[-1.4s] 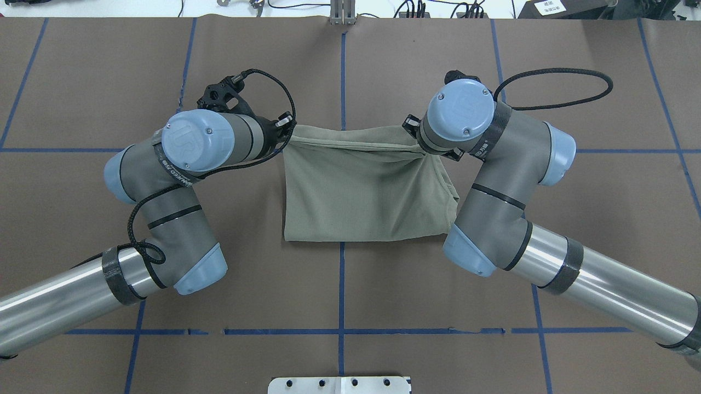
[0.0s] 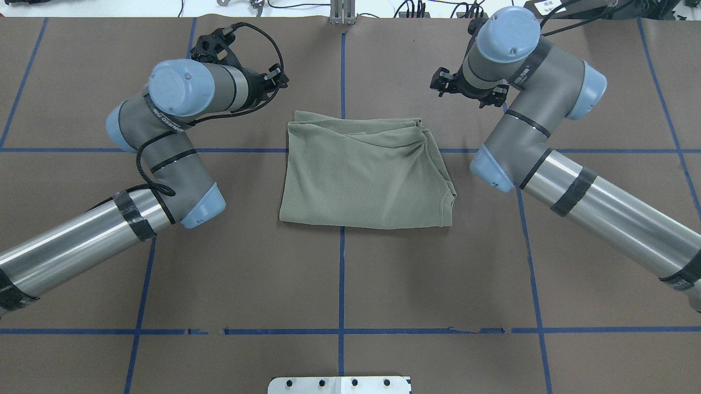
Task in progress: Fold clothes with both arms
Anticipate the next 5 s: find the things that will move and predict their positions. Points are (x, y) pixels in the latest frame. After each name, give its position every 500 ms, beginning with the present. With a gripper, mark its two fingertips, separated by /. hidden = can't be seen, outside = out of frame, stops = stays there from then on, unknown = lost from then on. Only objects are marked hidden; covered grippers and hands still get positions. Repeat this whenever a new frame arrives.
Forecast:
robot's left gripper: (266, 96)/(283, 85) (198, 86)/(217, 81) (79, 70)/(99, 74) outside outside outside outside outside outside outside outside
robot's right gripper: (443, 95)/(478, 104) (523, 81)/(562, 89) (628, 81)/(668, 83) (699, 90)/outside outside outside outside outside outside outside outside

